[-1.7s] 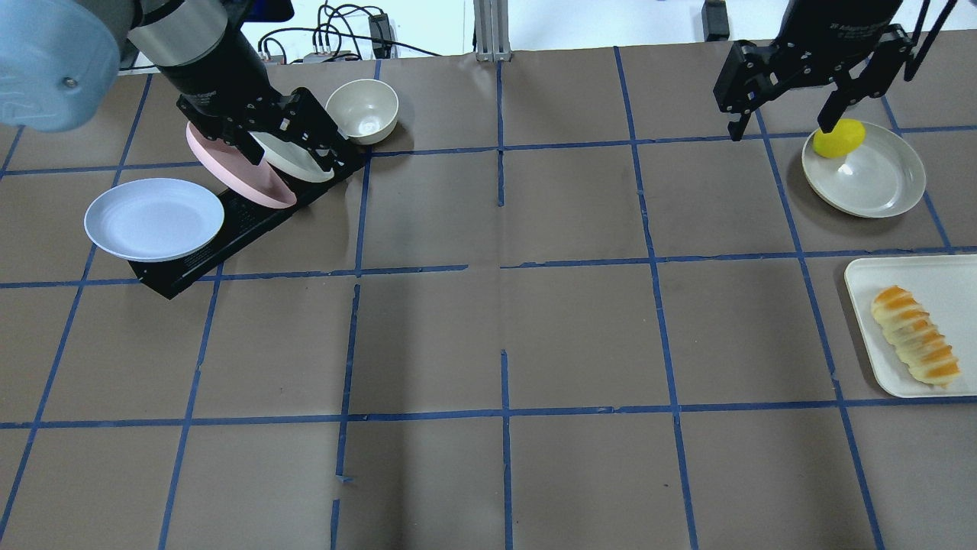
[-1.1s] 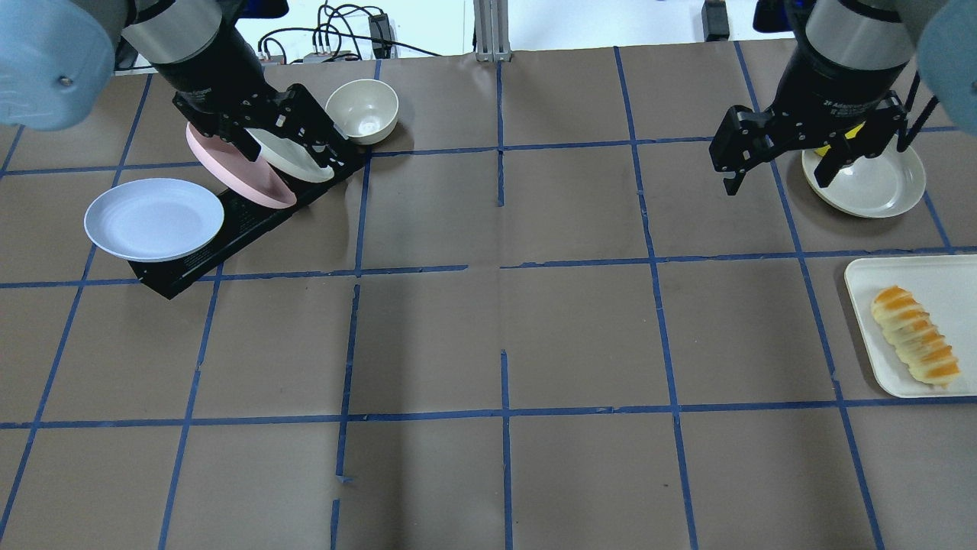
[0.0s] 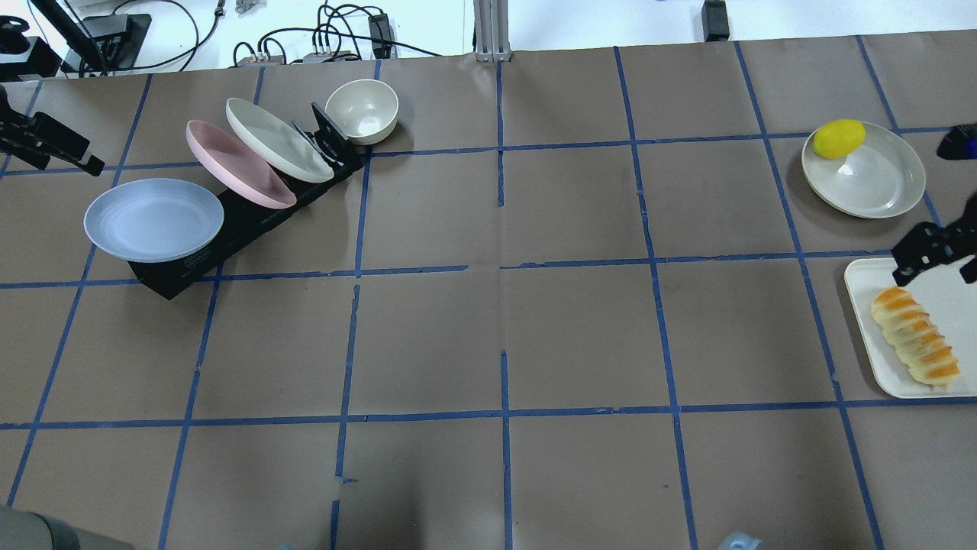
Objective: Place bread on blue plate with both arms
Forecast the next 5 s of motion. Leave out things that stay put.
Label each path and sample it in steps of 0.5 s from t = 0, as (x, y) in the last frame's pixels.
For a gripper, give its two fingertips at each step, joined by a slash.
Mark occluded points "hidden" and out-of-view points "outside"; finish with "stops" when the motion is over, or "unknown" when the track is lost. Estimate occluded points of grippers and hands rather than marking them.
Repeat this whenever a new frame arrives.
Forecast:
blue plate: (154, 218) (154, 218) (154, 218) (154, 218) (154, 218) (154, 218) (155, 209) (134, 186) (164, 159) (253, 167) (358, 189)
golden bread roll: (916, 335) (916, 335) (916, 335) (914, 336) (912, 336) (928, 311) (941, 248) (894, 204) (790, 220) (751, 232) (739, 240)
robot's left gripper: (52, 165)/(102, 170) (86, 159)/(125, 165) (106, 155)/(140, 161) (113, 177)/(144, 179) (99, 199)/(129, 196) (104, 204)/(126, 200) (117, 200)/(120, 199) (87, 181)/(88, 180) (75, 159)/(77, 158) (217, 151)/(219, 150) (319, 185)/(322, 184)
robot's right gripper: (895, 276)/(958, 273) (909, 316)/(962, 317) (904, 322)/(954, 323) (889, 322)/(938, 323) (885, 324)/(922, 323) (913, 301)/(922, 300) (936, 218)/(943, 217) (873, 180)/(882, 179) (761, 196)/(770, 195) (737, 205)/(745, 204) (739, 213)/(748, 212)

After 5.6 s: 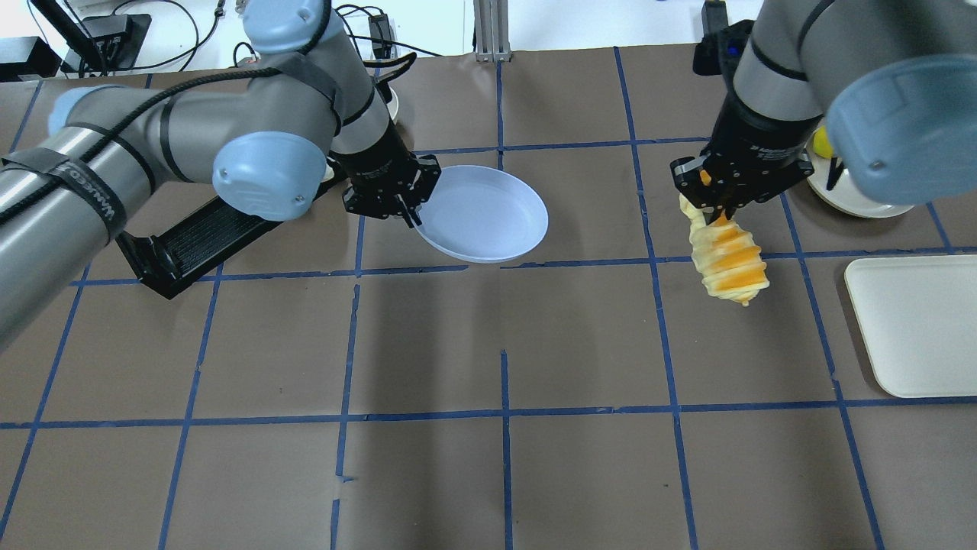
blue plate: (479, 214) (513, 277) stops
golden bread roll: (725, 249) (625, 248) (586, 249) (547, 261) (519, 270) stops
robot's left gripper: (420, 225)/(422, 224) (454, 258)/(474, 249) (381, 221)/(439, 207) (280, 188)/(342, 177) (228, 191)/(300, 181) (213, 183)/(289, 174) (218, 175)/(294, 162) (222, 199)/(298, 185) (222, 203)/(298, 190) (229, 221)/(303, 208) (236, 217)/(308, 205)
robot's right gripper: (699, 221)/(707, 220) (612, 218)/(618, 217) (573, 221)/(579, 220) (530, 228)/(536, 227) (508, 252)/(513, 252) (503, 263)/(510, 262) (483, 262)/(530, 254) (499, 195)/(559, 186) (578, 158)/(644, 151) (633, 202)/(711, 193) (643, 220)/(727, 212)

